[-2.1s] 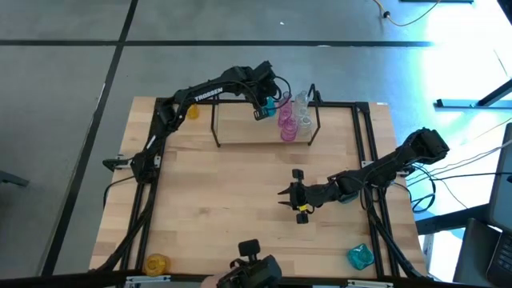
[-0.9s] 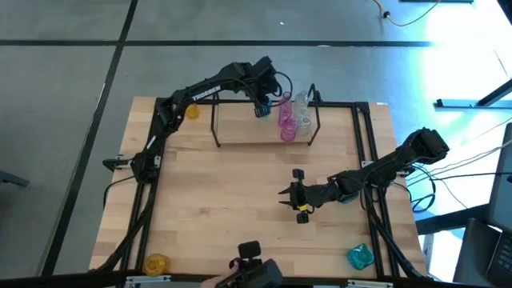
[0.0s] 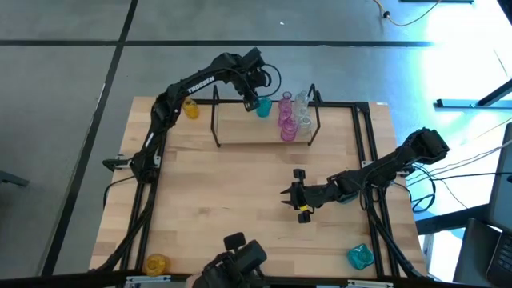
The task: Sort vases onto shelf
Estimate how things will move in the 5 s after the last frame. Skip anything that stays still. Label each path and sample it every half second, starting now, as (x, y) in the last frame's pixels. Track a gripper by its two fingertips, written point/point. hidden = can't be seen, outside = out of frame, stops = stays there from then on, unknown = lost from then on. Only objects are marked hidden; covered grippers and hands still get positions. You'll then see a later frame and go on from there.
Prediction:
robot's left gripper: (254, 98)/(255, 101) (255, 107)/(256, 110) (261, 106)/(262, 110) (263, 99)/(264, 103) (249, 142)/(249, 148) (245, 179)/(244, 185) (240, 190)/(239, 196) stops
robot's right gripper: (281, 201)/(281, 194) (281, 199)/(281, 192) (281, 199)/(281, 192) (281, 198)/(281, 192) (280, 199)/(280, 193) (286, 217)/(285, 210) (308, 234)/(309, 227) (342, 208)/(351, 199) (344, 194)/(352, 186) (348, 197)/(356, 189) (348, 198)/(355, 191)

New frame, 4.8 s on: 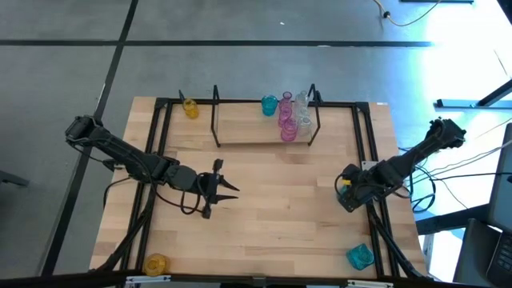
teal ribbed glass vase: (347, 194) (347, 194) (346, 194) (344, 194) (336, 194) (329, 194) (321, 194) (289, 178) (268, 150) (267, 126) (269, 119)
robot's left gripper: (240, 191)/(238, 197) (240, 191)/(238, 197) (239, 191)/(238, 197) (239, 191)/(238, 197) (239, 191)/(238, 197) (239, 191)/(238, 197) (239, 191)/(238, 197) (239, 191)/(238, 197) (236, 200)/(234, 206) (237, 192)/(235, 198) (239, 185)/(238, 190)
robot's right gripper: (348, 198)/(356, 191) (349, 197)/(355, 191) (349, 196)/(353, 192) (345, 196)/(350, 192) (347, 198)/(351, 194) (346, 196)/(347, 195) (327, 194)/(327, 194) (294, 182)/(294, 182) (271, 149)/(271, 149) (275, 119)/(275, 119) (273, 121)/(273, 120)

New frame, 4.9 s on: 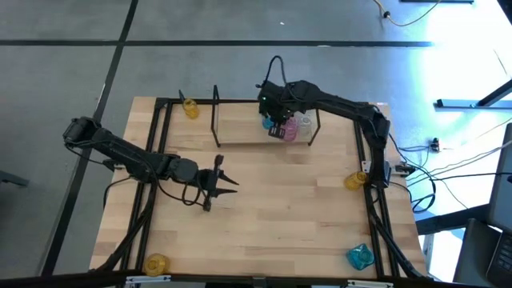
robot's left gripper: (239, 186)/(238, 191) (239, 185)/(237, 190) (239, 185)/(237, 190) (239, 185)/(237, 190) (239, 185)/(237, 190) (238, 189)/(236, 194) (238, 189)/(236, 194) (238, 189)/(236, 194) (233, 205)/(231, 210) (230, 216)/(228, 221) (232, 217)/(231, 222)
robot's right gripper: (274, 119)/(275, 118) (272, 120)/(272, 120) (272, 119)/(272, 118) (272, 117)/(272, 117) (271, 119)/(273, 113) (270, 115)/(272, 109) (270, 117)/(272, 111) (277, 157)/(278, 150) (292, 203)/(293, 195) (315, 245)/(318, 238) (352, 265)/(358, 260)

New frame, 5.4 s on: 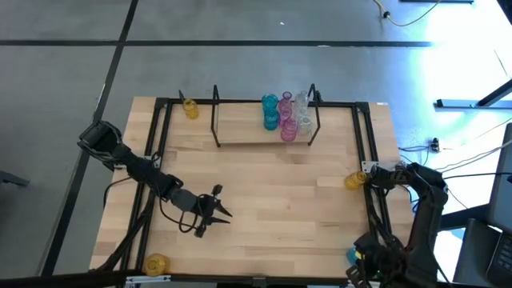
teal square glass vase: (360, 257) (359, 257) (359, 255) (335, 243) (309, 219) (284, 191) (270, 164) (267, 143) (270, 136) (270, 136) (272, 131)
robot's left gripper: (232, 217)/(230, 222) (232, 218)/(230, 223) (232, 218)/(230, 223) (232, 218)/(230, 223) (232, 218)/(230, 223) (232, 218)/(230, 223) (238, 207)/(236, 213) (245, 181)/(244, 186) (246, 176)/(245, 181) stops
robot's right gripper: (359, 259)/(365, 254) (359, 260)/(365, 255) (358, 258)/(363, 254) (341, 249)/(342, 248) (307, 219)/(307, 218) (282, 193)/(282, 192) (269, 170)/(269, 169) (273, 141)/(273, 140) (273, 135)/(273, 134) (273, 137)/(273, 136) (275, 132)/(274, 131)

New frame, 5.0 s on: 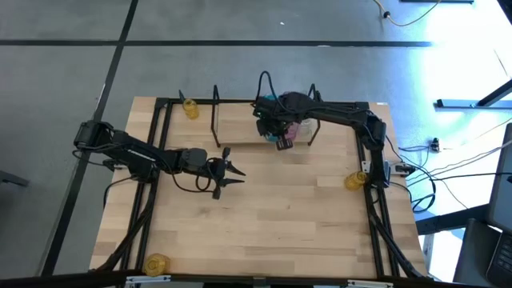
robot's left gripper: (246, 176)/(245, 181) (246, 176)/(245, 181) (246, 176)/(245, 181) (246, 176)/(245, 181) (246, 176)/(245, 181) (246, 175)/(245, 180) (246, 174)/(245, 181) (238, 166)/(238, 176) (213, 145)/(215, 154) (194, 133)/(198, 142) (185, 117)/(191, 125)
robot's right gripper: (275, 131)/(274, 131) (274, 127)/(274, 126) (274, 126)/(273, 126) (274, 127)/(273, 123) (274, 129)/(273, 123) (282, 148)/(282, 142) (285, 170)/(284, 164) (288, 178)/(288, 172) (296, 185)/(296, 179) (285, 194)/(285, 188) (279, 196)/(279, 190)

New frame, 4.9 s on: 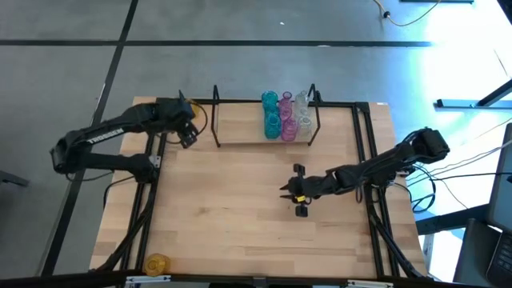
small amber glass vase: (190, 109) (190, 109) (190, 109) (190, 109) (190, 109) (190, 109) (190, 109) (188, 108) (188, 101) (198, 97) (215, 96)
robot's left gripper: (186, 119)/(191, 127) (186, 111)/(190, 118) (186, 102)/(191, 109) (188, 98)/(193, 104) (188, 101)/(193, 106) (187, 104)/(192, 110) (188, 108)/(189, 109) (185, 108)/(186, 109) (185, 100)/(186, 101) (192, 83)/(193, 85) (214, 83)/(215, 85)

